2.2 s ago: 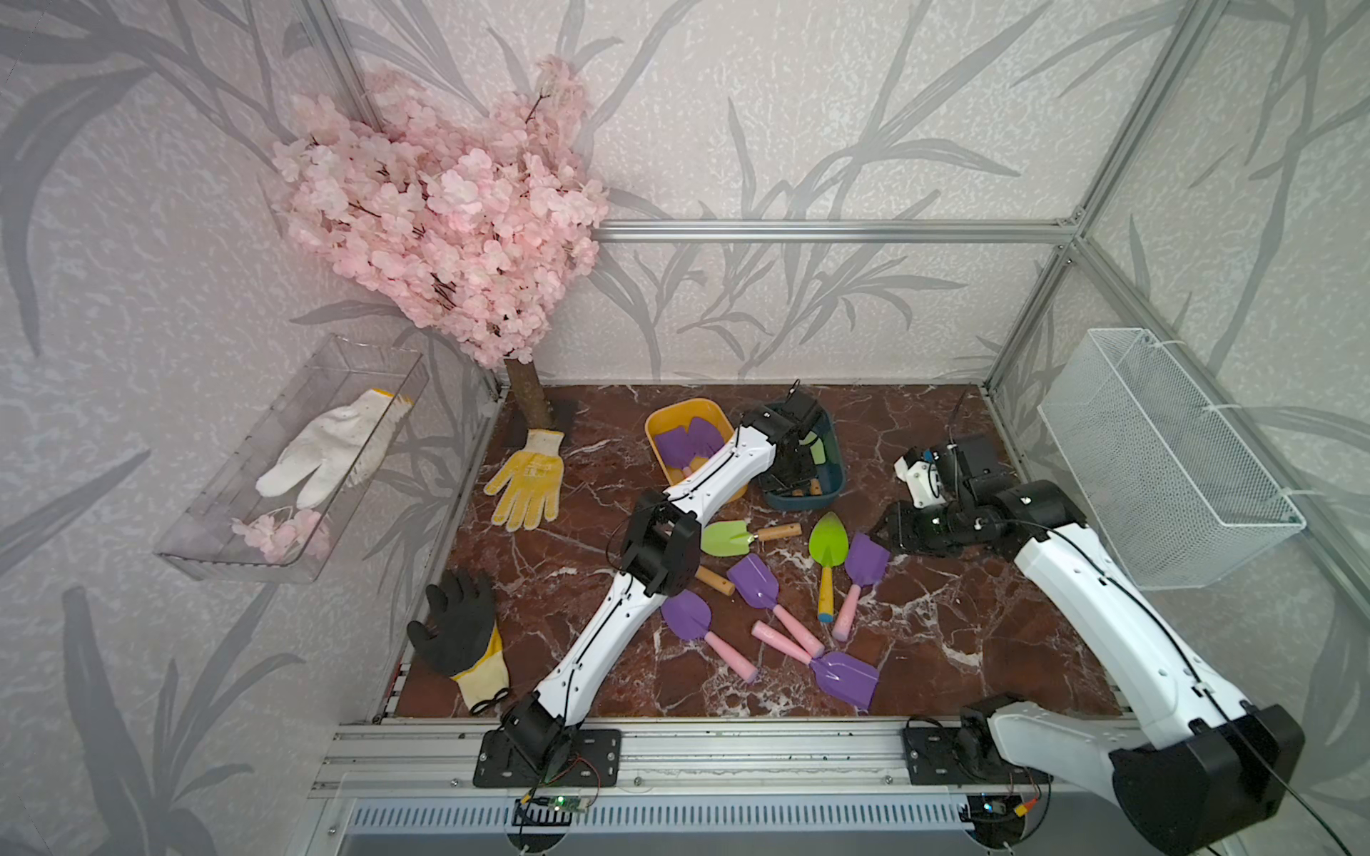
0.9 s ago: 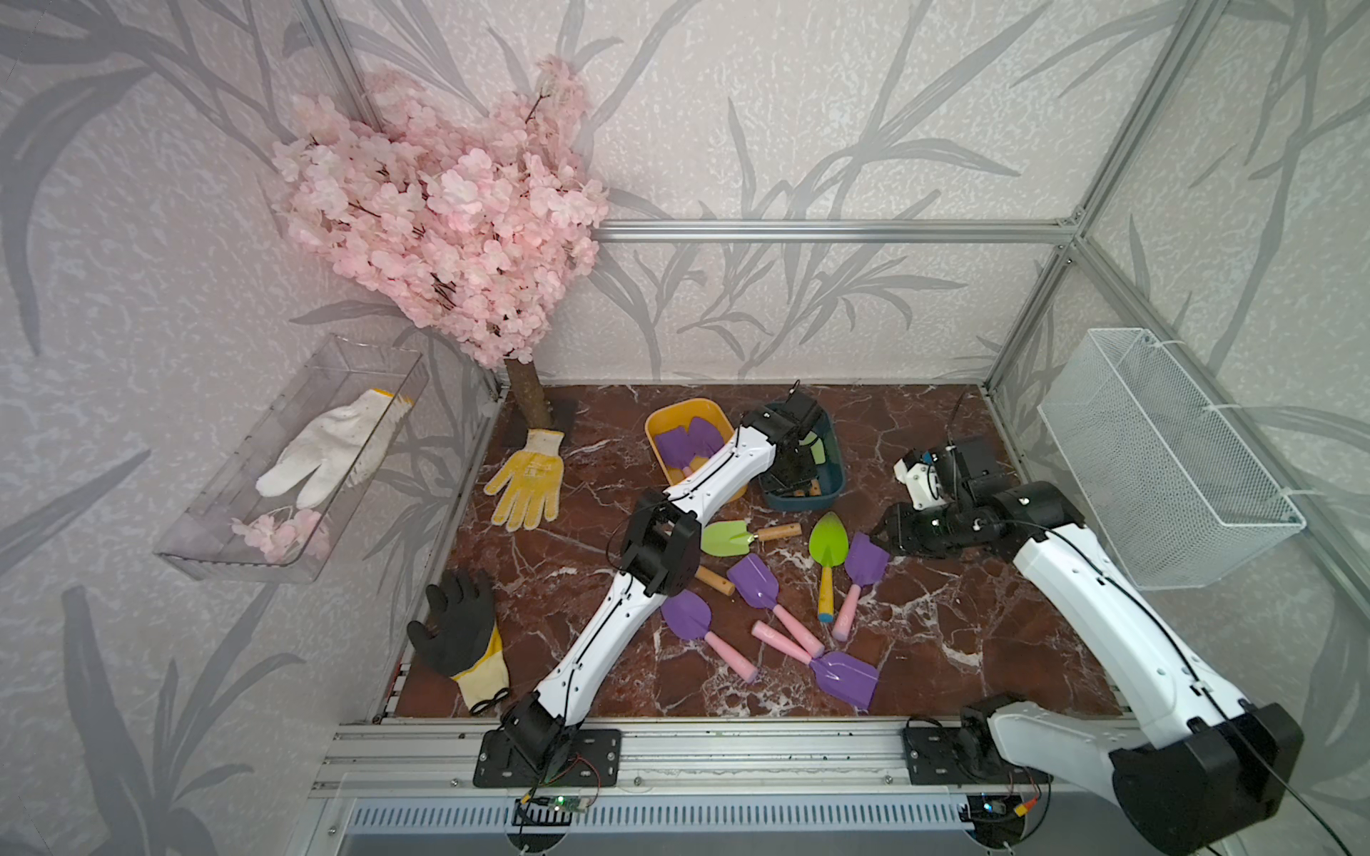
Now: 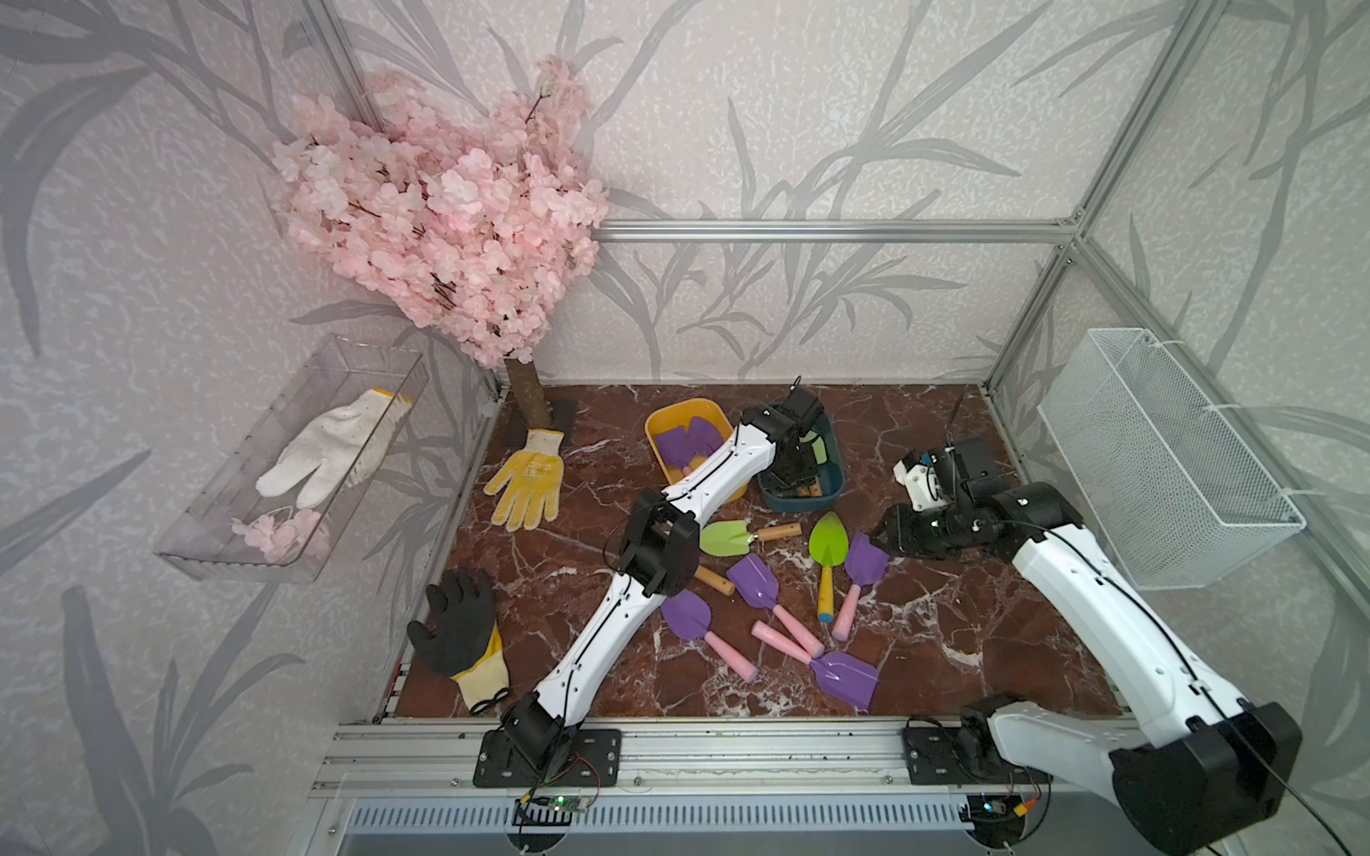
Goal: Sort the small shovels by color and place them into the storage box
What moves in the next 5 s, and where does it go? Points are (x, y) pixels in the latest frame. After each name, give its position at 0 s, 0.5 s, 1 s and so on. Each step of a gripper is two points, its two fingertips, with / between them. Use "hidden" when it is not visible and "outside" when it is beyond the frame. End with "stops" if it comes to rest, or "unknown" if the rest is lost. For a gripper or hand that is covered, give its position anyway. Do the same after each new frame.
purple square shovel with pink handle: (860, 582) (860, 582) (860, 582) (860, 582) (860, 582) (860, 582) (860, 582) (860, 582) (858, 584) (860, 584) (860, 507)
robot's left gripper: (795, 489)/(811, 485) (797, 450)/(817, 445) (704, 444)/(732, 437) (626, 531)/(655, 521) (615, 547)/(644, 535) (608, 554)/(637, 541) (603, 556)/(634, 542) stops
robot's right gripper: (871, 539)/(891, 542) (871, 535)/(891, 539) (870, 536)/(890, 542) (869, 608)/(888, 621) (859, 605)/(877, 620) (856, 605)/(874, 620) (850, 604)/(870, 619) (844, 604)/(866, 619) (842, 605)/(862, 618) (846, 606)/(859, 615) (863, 550)/(877, 554)

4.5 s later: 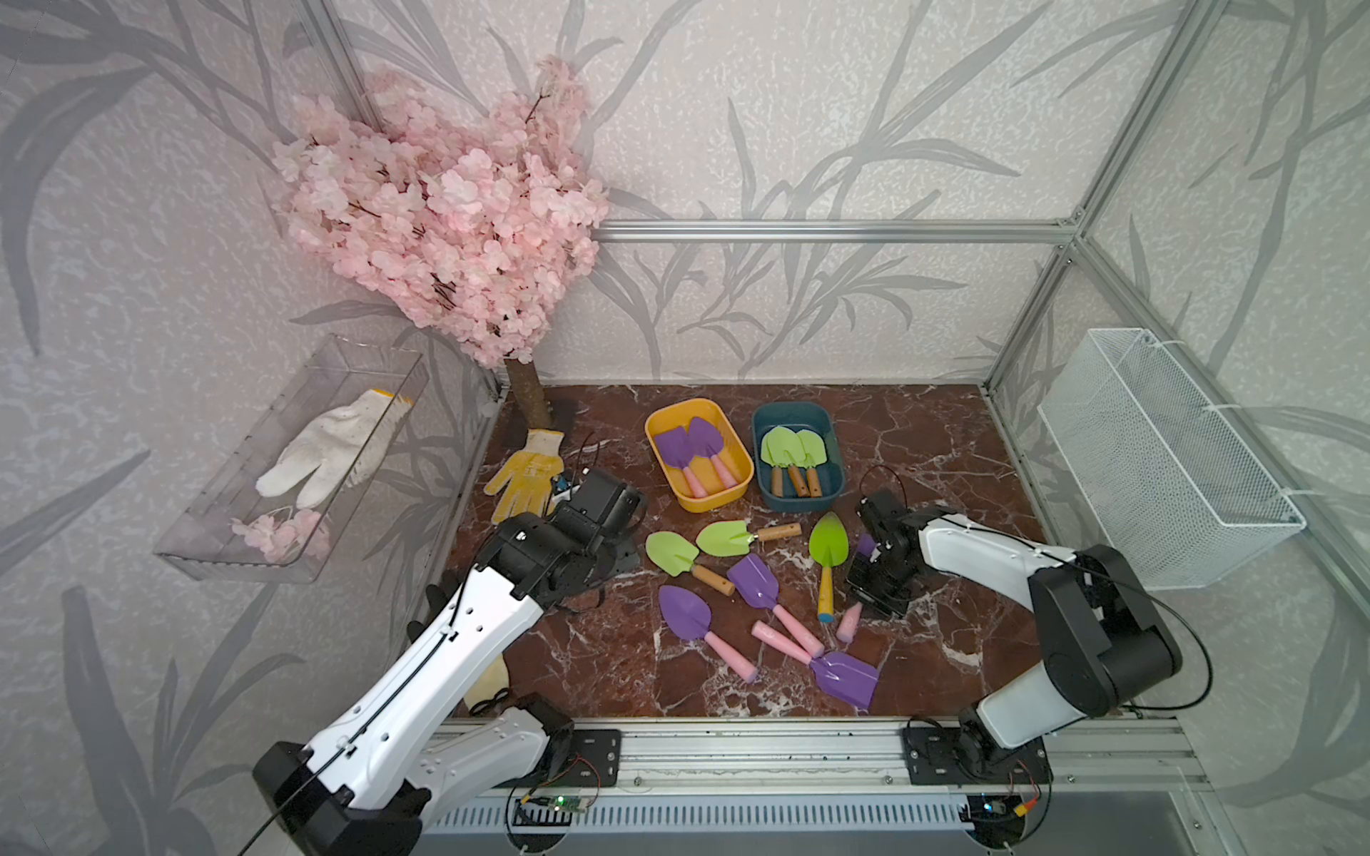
purple square shovel with pink handle: (860, 584) (860, 507) (824, 436) (757, 406) (730, 419) (702, 433) (690, 443) stops
robot's right gripper: (846, 606)/(859, 615) (863, 550)/(877, 554) (830, 460)/(844, 458) (736, 432)/(748, 428) (701, 439)/(712, 435) (694, 460)/(705, 457) (694, 467)/(705, 463) stops

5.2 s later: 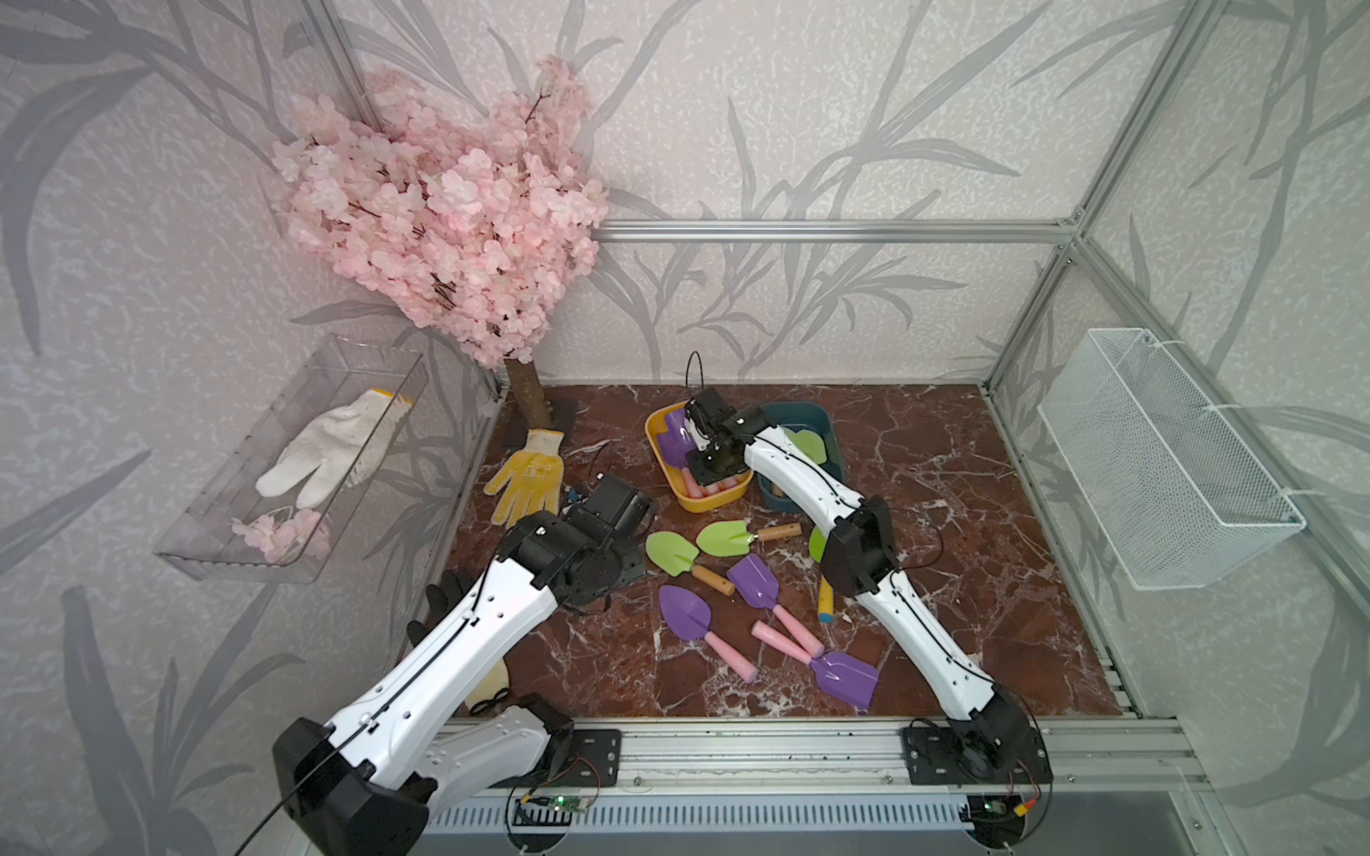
robot's left gripper: (601, 578)/(633, 563) (602, 578)/(634, 563) (602, 578)/(634, 563) (601, 580)/(632, 565) (591, 583)/(624, 567) (636, 617)/(673, 603) (706, 659)/(742, 638) (715, 675)/(745, 648) stops
robot's right gripper: (698, 474)/(709, 471) (697, 479)/(710, 475) (696, 478)/(709, 473) (693, 462)/(710, 456) (706, 391)/(727, 385) (798, 452)/(822, 445) (886, 495)/(913, 491) stops

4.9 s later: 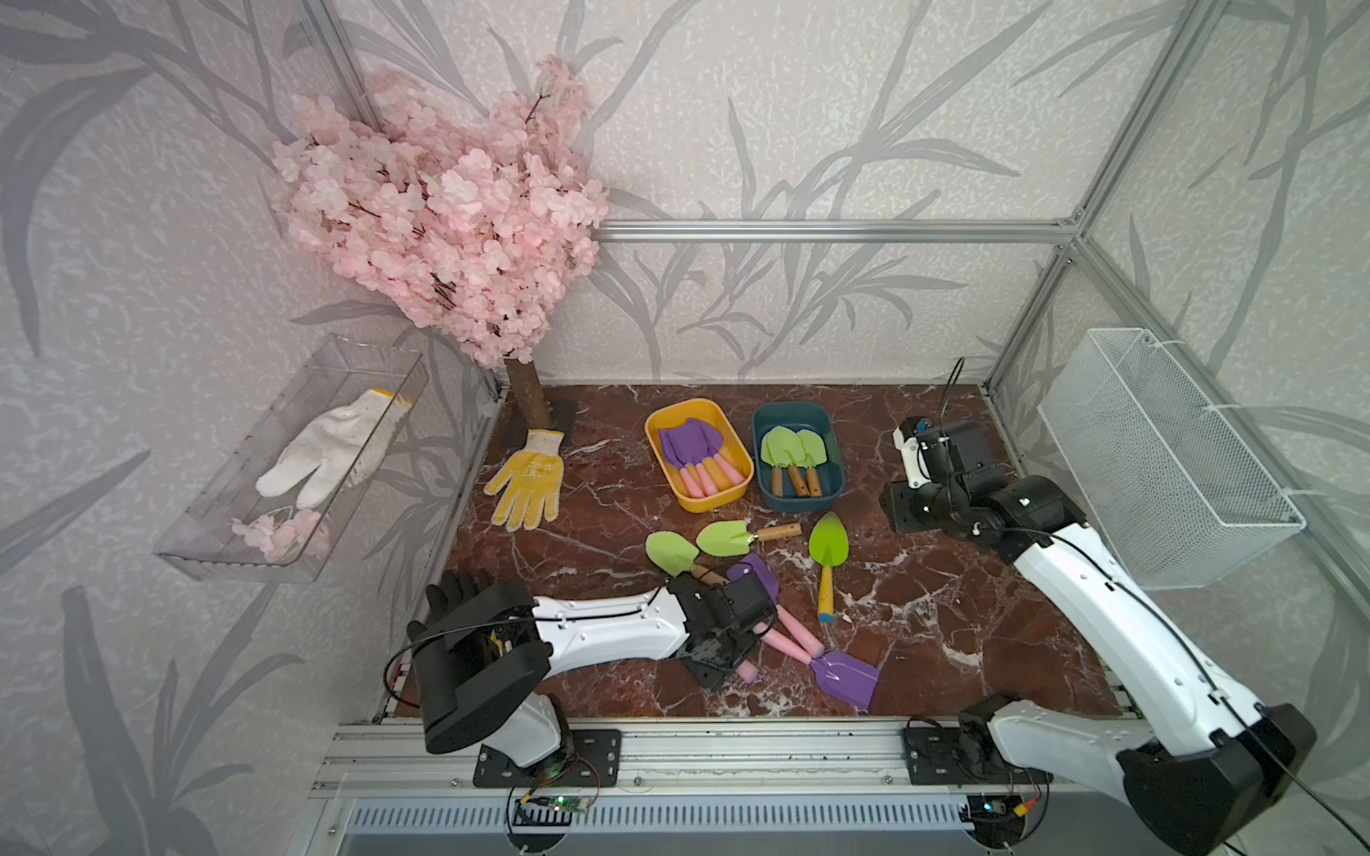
purple pointed shovel with pink handle: (704, 631) (704, 631) (695, 638) (687, 638) (654, 627) (624, 568) (653, 489) (685, 442) (698, 438) stops
robot's left gripper: (720, 676)/(743, 652) (720, 676)/(741, 653) (717, 675)/(732, 658) (714, 669)/(724, 658) (686, 664)/(695, 651) (641, 620)/(652, 607) (676, 529)/(689, 523) (696, 461)/(708, 456) (713, 456)/(724, 451) (709, 465)/(720, 460) (710, 469)/(720, 465)

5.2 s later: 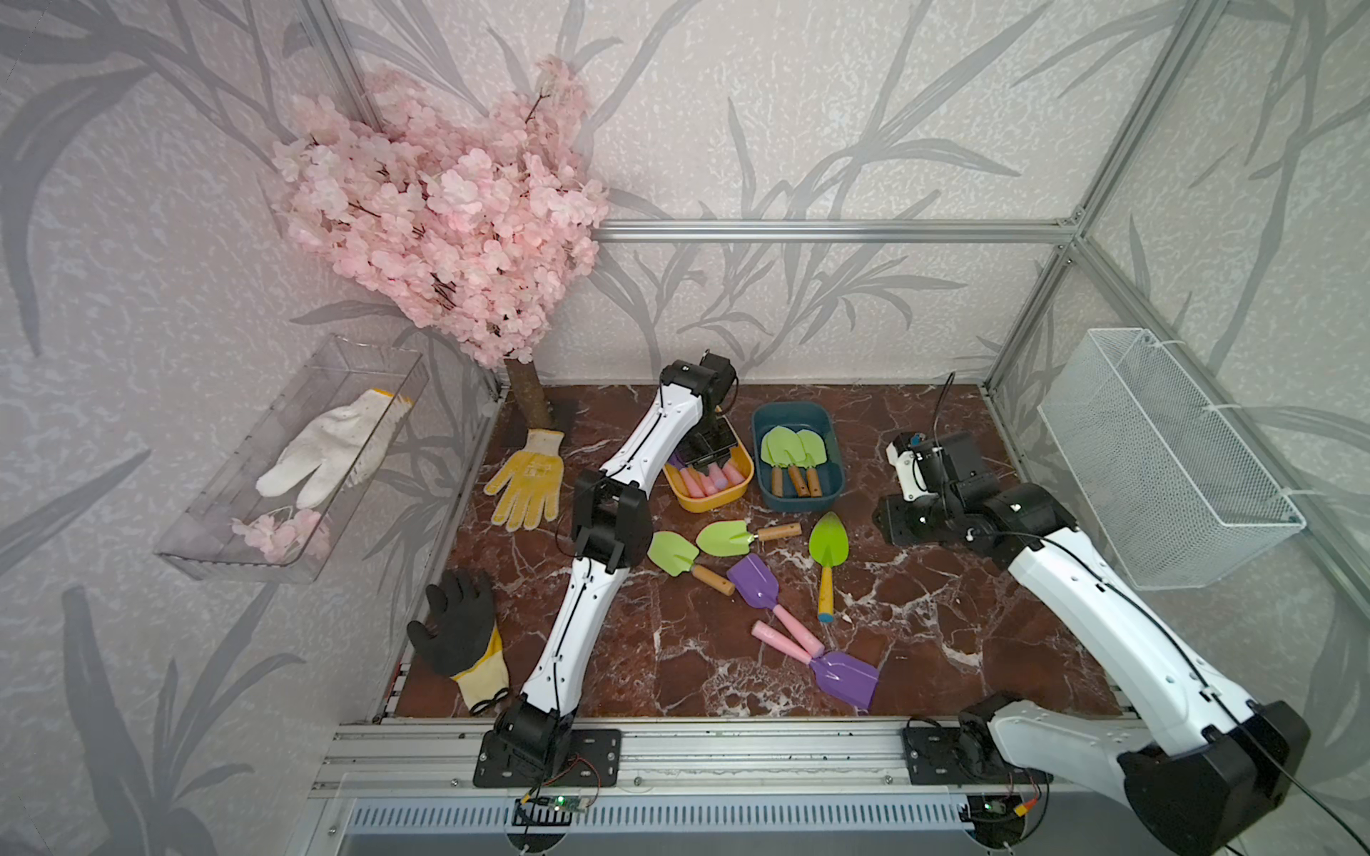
robot's left gripper: (709, 470)/(719, 466) (708, 473)/(718, 469) (710, 476)/(720, 471) (712, 475)/(722, 470) (712, 475)/(724, 469) (709, 476)/(726, 468) (706, 468)/(727, 458) (681, 421)/(707, 408) (640, 496)/(669, 483) (621, 530)/(653, 513) (613, 535)/(645, 517)
robot's right gripper: (874, 518)/(899, 515) (874, 523)/(898, 521) (874, 526)/(898, 523) (874, 526)/(898, 524) (874, 526)/(898, 524) (874, 526)/(898, 524) (872, 525)/(898, 523) (865, 523)/(891, 527) (832, 608)/(861, 617) (820, 607)/(853, 621) (812, 606)/(843, 619)

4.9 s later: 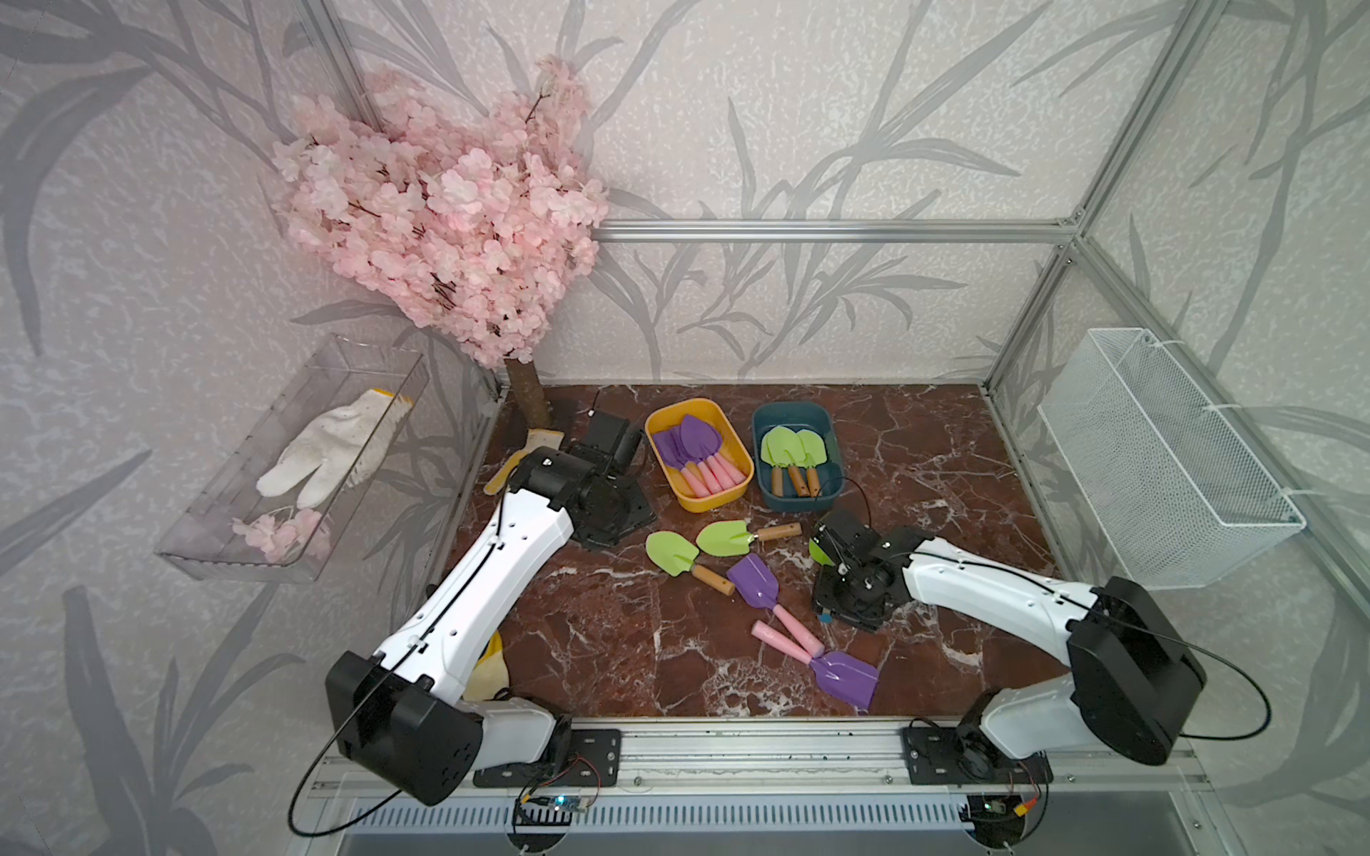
green shovel with yellow and blue handle: (828, 563) (828, 563) (828, 563) (828, 563) (829, 563) (838, 557) (847, 537) (831, 480) (802, 457) stops
robot's right gripper: (813, 608)/(845, 621) (811, 607)/(838, 616) (812, 609)/(834, 617) (812, 610)/(832, 616) (816, 611)/(832, 616) (833, 610)/(850, 613) (859, 594)/(877, 593) (840, 528)/(857, 527) (810, 495)/(825, 495) (798, 477)/(812, 478) (793, 484)/(807, 485)

